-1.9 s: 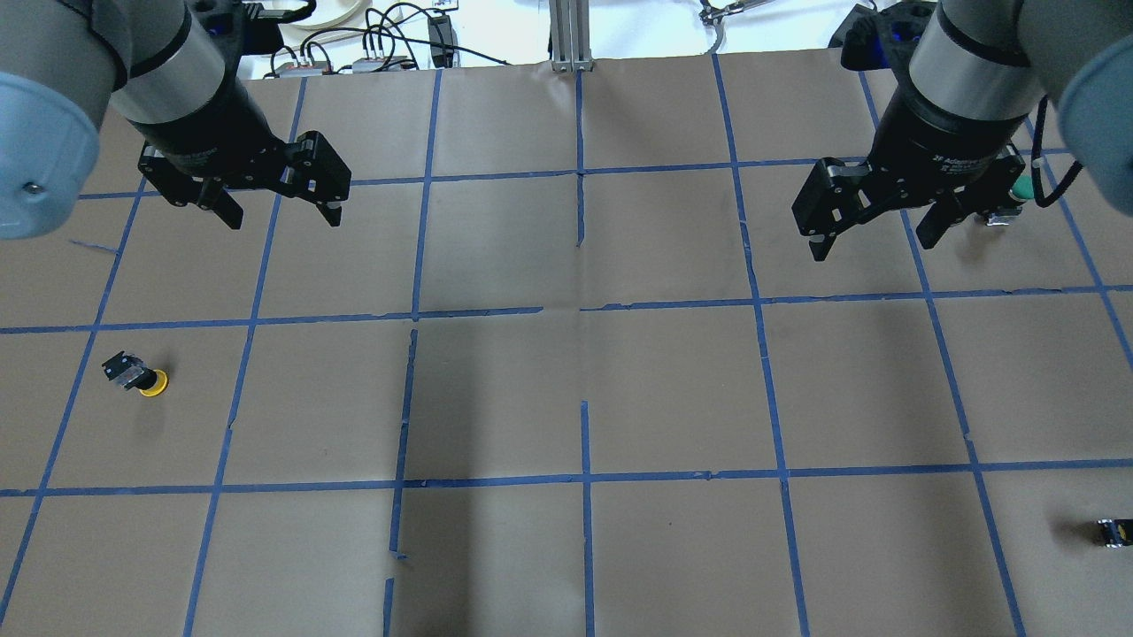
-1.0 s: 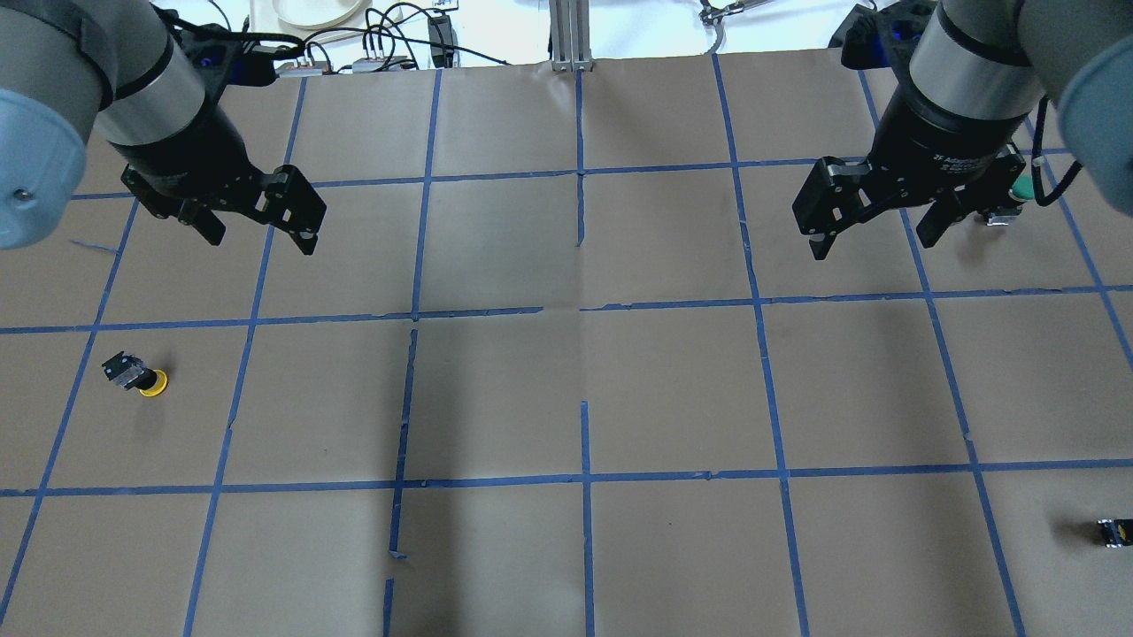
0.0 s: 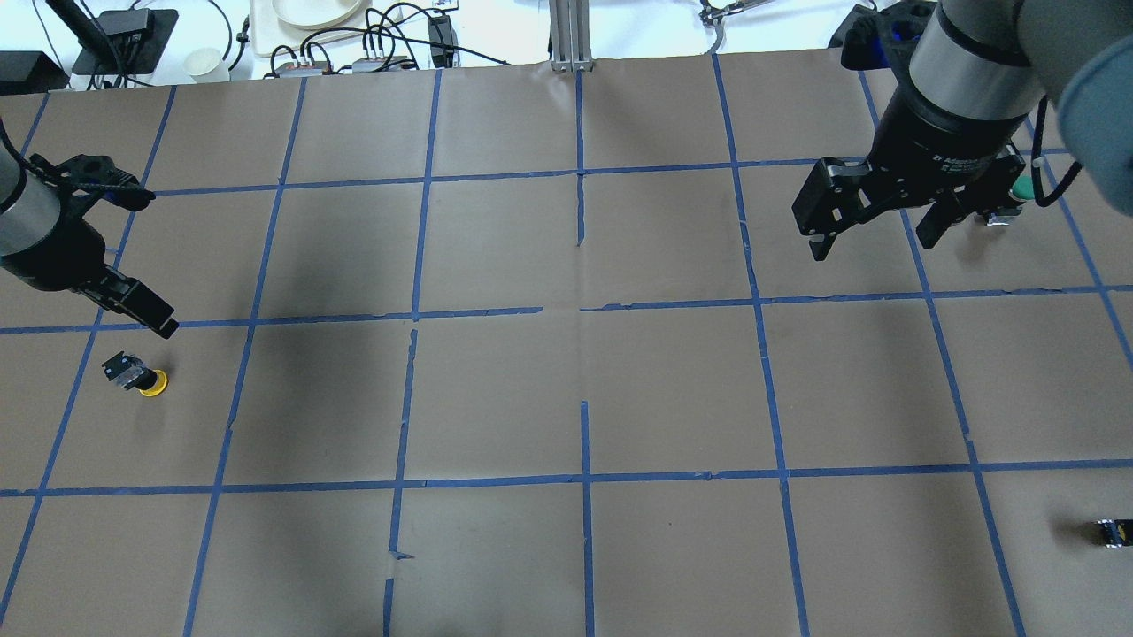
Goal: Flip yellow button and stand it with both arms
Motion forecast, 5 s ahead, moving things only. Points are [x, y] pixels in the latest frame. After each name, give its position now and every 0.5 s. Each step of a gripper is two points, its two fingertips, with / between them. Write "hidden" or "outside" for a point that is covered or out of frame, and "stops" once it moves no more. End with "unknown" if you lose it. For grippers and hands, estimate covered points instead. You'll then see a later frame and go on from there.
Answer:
yellow push button: [134, 375] [134, 375] [134, 375] [134, 375] [134, 374] [135, 369] [179, 347] [327, 290] [475, 234] [530, 190] [586, 147]
robot's left gripper: [116, 307]/[173, 330] [81, 311]/[125, 346] [102, 343]/[136, 383] [110, 343]/[139, 381] [115, 344]/[137, 374] [121, 361]/[132, 376] [135, 326]/[148, 339] [283, 266]/[296, 273] [443, 223]/[458, 216] [519, 163]/[528, 136] [567, 132]/[573, 97]
robot's right gripper: [818, 250]/[917, 241] [818, 245]/[918, 237] [817, 241]/[918, 241] [816, 235]/[917, 249] [805, 235]/[903, 253] [804, 237]/[901, 256] [806, 223]/[897, 256] [760, 176]/[826, 243] [724, 133]/[770, 218] [708, 83]/[734, 180] [687, 48]/[706, 154]

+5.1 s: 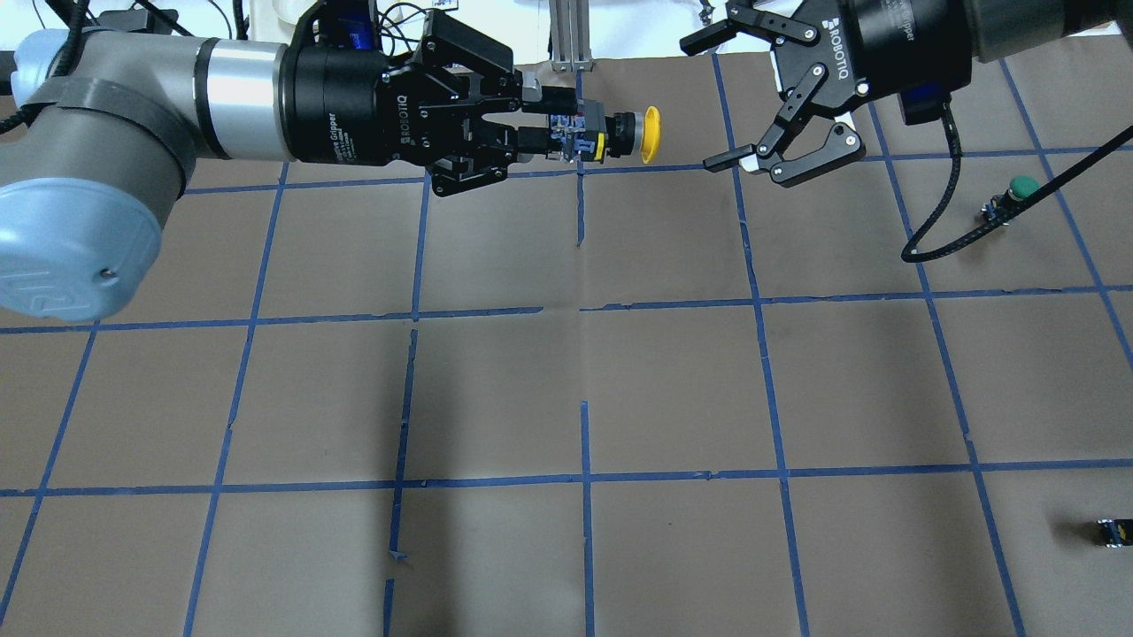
yellow push button: [602, 134] [605, 134] [605, 133] [605, 133] [604, 135] [602, 140] [621, 137] [690, 121] [791, 184] [900, 251] [975, 285]
robot's left gripper: [573, 135]/[579, 101] [577, 133]/[583, 97] [577, 133]/[583, 98] [577, 133]/[583, 98] [577, 133]/[583, 99] [577, 134]/[583, 100] [561, 158]/[574, 71] [539, 179]/[566, 92] [474, 206]/[531, 152] [335, 211]/[417, 191] [279, 214]/[368, 212]
robot's right gripper: [684, 47]/[703, 156] [673, 60]/[690, 172] [658, 86]/[676, 198] [628, 92]/[648, 205] [623, 103]/[639, 198] [618, 131]/[626, 181] [620, 130]/[628, 179] [689, 108]/[696, 155] [807, 166]/[826, 204] [918, 237]/[954, 254] [970, 262]/[1008, 265]

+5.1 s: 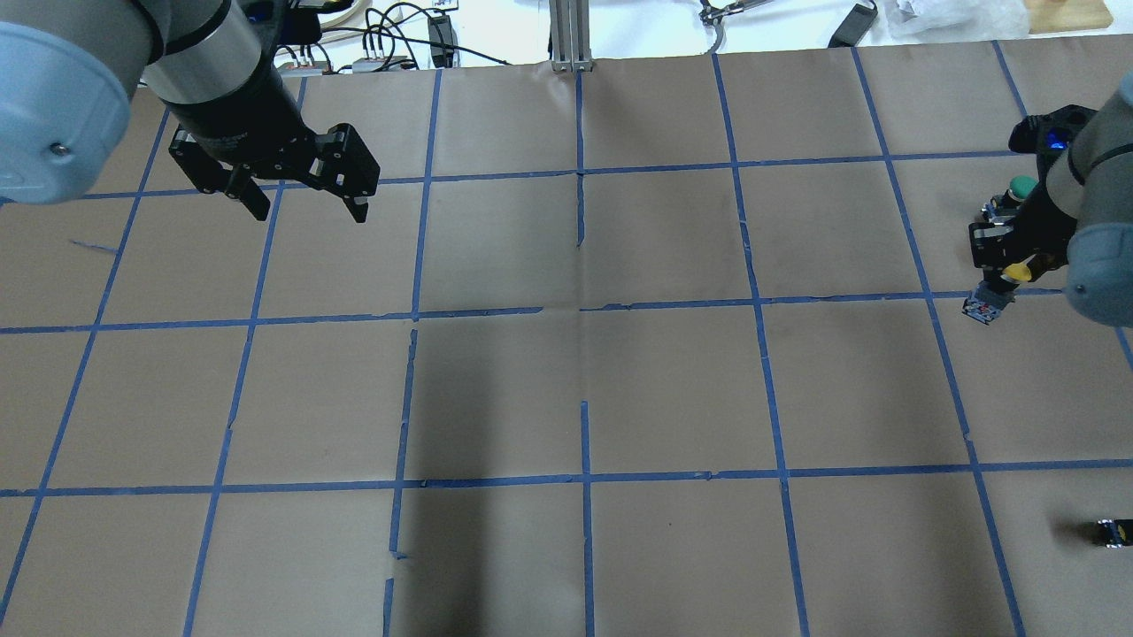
yellow push button: [995, 294] [1051, 305] [1062, 313] [1056, 322] [1048, 331] [1048, 333] stops
robot's right gripper: [983, 267]/[1021, 269] [1043, 280]/[1081, 278] [1061, 294]/[1099, 289] [1054, 300]/[1091, 296] [1046, 309]/[1082, 305] [1046, 311]/[1082, 308] [1045, 315]/[1081, 311] [1033, 321]/[1090, 316] [1037, 326]/[1121, 319] [1067, 302]/outside [1029, 258]/[1123, 265]

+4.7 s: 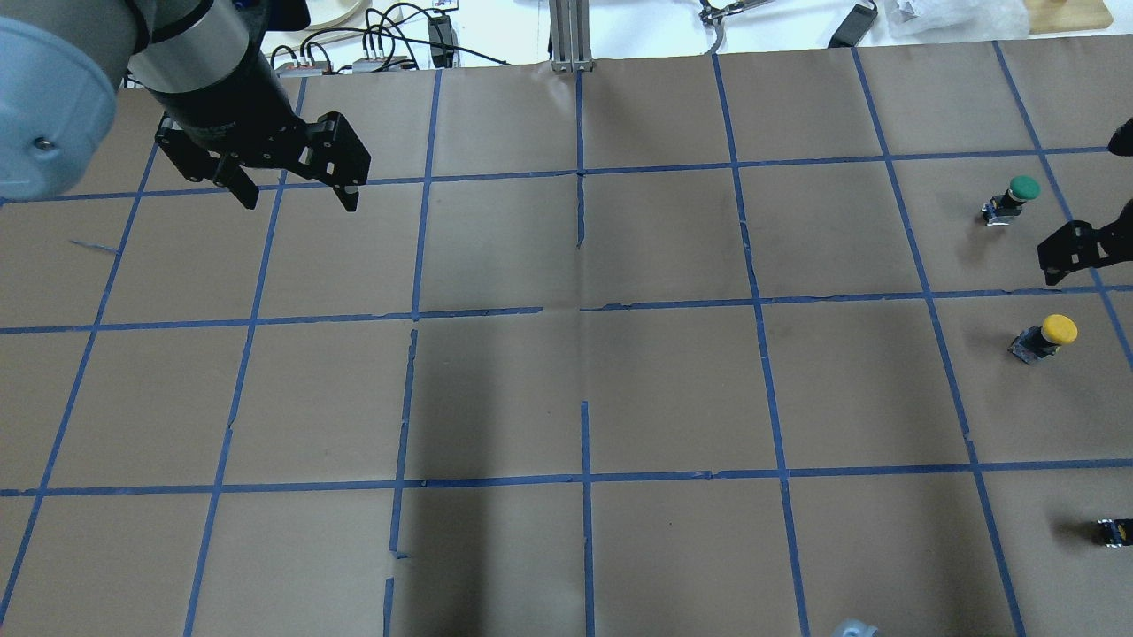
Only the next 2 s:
robot's right gripper: [1065, 284]/outside [983, 238]/[1079, 248] [851, 249]/[952, 252] [830, 258]/[934, 258] [819, 258]/[922, 259]

